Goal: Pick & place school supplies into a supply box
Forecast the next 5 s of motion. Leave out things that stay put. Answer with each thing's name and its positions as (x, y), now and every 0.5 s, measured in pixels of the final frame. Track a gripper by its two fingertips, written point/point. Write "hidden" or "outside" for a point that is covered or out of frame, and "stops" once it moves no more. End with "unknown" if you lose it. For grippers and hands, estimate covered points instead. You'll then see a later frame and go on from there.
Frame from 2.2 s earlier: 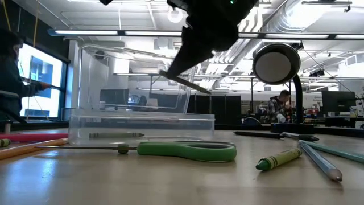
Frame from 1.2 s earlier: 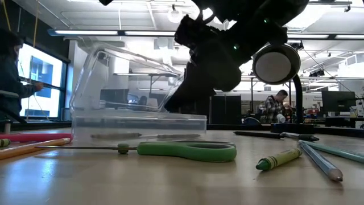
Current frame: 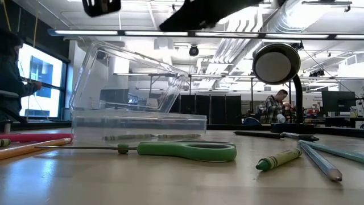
clear plastic supply box: (136, 97) (136, 97) (136, 97) (139, 99) (143, 101) (147, 103) stops
green crayon: (178, 136) (178, 136) (178, 136) (175, 136) (172, 135) (169, 135) stops
robot's left gripper: outside outside (134, 62)/(134, 61) (122, 89)/(122, 89) (114, 81)/(114, 81) (127, 78)/(129, 78) (138, 80)/(140, 79) (137, 26)/(138, 22) (57, 3)/outside (52, 58)/(52, 56) (47, 46)/(47, 45)
robot's right gripper: (161, 24)/(164, 25) (208, 14)/(207, 19) (193, 82)/(193, 82) (193, 108)/(193, 108) (195, 113)/(195, 113) (194, 111)/(194, 111) (193, 109)/(193, 109) (184, 95)/(184, 95) (183, 62)/(183, 62) (185, 53)/(185, 53) (185, 54)/(185, 54)

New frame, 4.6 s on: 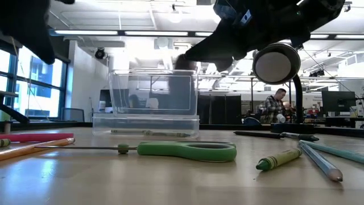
robot's left gripper: (53, 65)/(53, 63) (37, 39)/(37, 38) (21, 59)/(21, 56) (41, 59)/(40, 53) (66, 71)/(70, 63) (70, 67)/(75, 59) (72, 66)/(76, 57) stops
robot's right gripper: (185, 54)/(185, 54) (185, 54)/(185, 54) (185, 54)/(185, 54) (184, 51)/(184, 52) (220, 78)/(223, 79) (240, 111)/(245, 110) (242, 121)/(247, 122) (240, 123)/(246, 125) (247, 127)/(252, 128) (247, 128)/(252, 128) (246, 139)/(252, 138)

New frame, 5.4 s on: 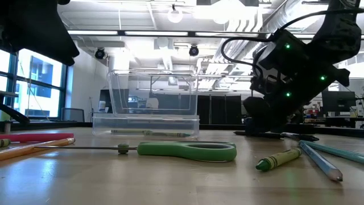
black pen: (259, 134) (255, 126) (243, 110) (200, 78) (160, 101) (152, 129) stops
robot's right gripper: (247, 139)/(252, 138) (244, 144)/(245, 144) (228, 114)/(228, 115) (191, 63)/(192, 63) (150, 100)/(151, 100) (147, 103)/(148, 102) (147, 92)/(150, 91) (256, 112)/(260, 111) (296, 135)/(302, 133) (299, 126)/(305, 125) (300, 146)/(307, 145)

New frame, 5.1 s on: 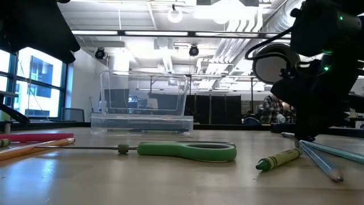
grey pen with black cap: (299, 137) (261, 112) (224, 88) (183, 80) (154, 100) (153, 118) (153, 126) (154, 130) stops
robot's left gripper: (74, 62)/(78, 49) (74, 61)/(79, 49) (75, 61)/(79, 49) (81, 57)/(86, 46) (82, 56)/(87, 43) (84, 54)/(90, 42) (84, 54)/(90, 41) (85, 53)/(90, 41) (85, 53)/(91, 41) (87, 52)/(93, 40) (89, 50)/(95, 37)
robot's right gripper: (299, 145)/(305, 144) (287, 139)/(288, 139) (244, 90)/(244, 90) (191, 89)/(191, 90) (162, 109)/(162, 109) (164, 113)/(164, 110) (202, 97)/(199, 94) (321, 94)/(320, 92) outside outside outside

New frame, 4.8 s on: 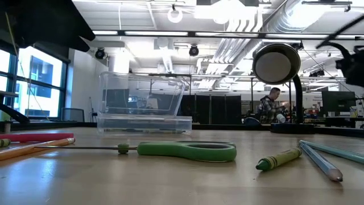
orange pencil: hidden hidden hidden (359, 141) (358, 141) (354, 141) (353, 142) stops
robot's left gripper: (89, 50)/(94, 38) (89, 50)/(95, 37) (89, 50)/(95, 38) (91, 49)/(96, 36) (91, 48)/(97, 35) (91, 46)/(98, 32) stops
robot's right gripper: outside outside outside outside (313, 134)/(316, 133) (314, 140)/(316, 140) (313, 128)/(316, 127) (324, 130)/(327, 129) (321, 129)/(324, 129) (327, 138)/(329, 137) (326, 137)/(326, 137)

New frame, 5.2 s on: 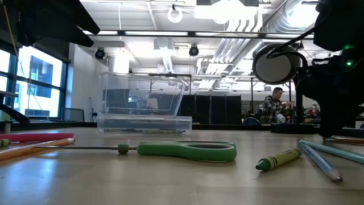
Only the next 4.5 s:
orange pencil: (350, 141) (349, 141) (349, 141) (345, 141) (317, 131) (259, 108) (220, 87) (213, 72) (188, 84) (163, 89)
green crayon: (279, 159) (279, 159) (279, 159) (279, 159) (279, 159) (274, 159) (252, 156) (247, 155) stops
teal pencil: (334, 151) (334, 151) (334, 151) (334, 151) (334, 151) (333, 151) (324, 150) stops
robot's left gripper: (93, 45)/(99, 31) (93, 45)/(99, 31) (93, 45)/(99, 31) (93, 45)/(99, 31) (93, 45)/(99, 31) (93, 45)/(99, 31) (94, 45)/(99, 31) (94, 45)/(99, 32) (101, 23)/(106, 10) (101, 15)/(104, 2)
robot's right gripper: (322, 136)/(322, 136) (321, 139)/(321, 139) (318, 142)/(321, 141) (316, 140)/(316, 140) (283, 131)/(283, 131) (210, 71)/(210, 72) (200, 49)/(200, 49) (196, 21)/(196, 21) (154, 50)/(154, 50) (126, 54)/(126, 54)

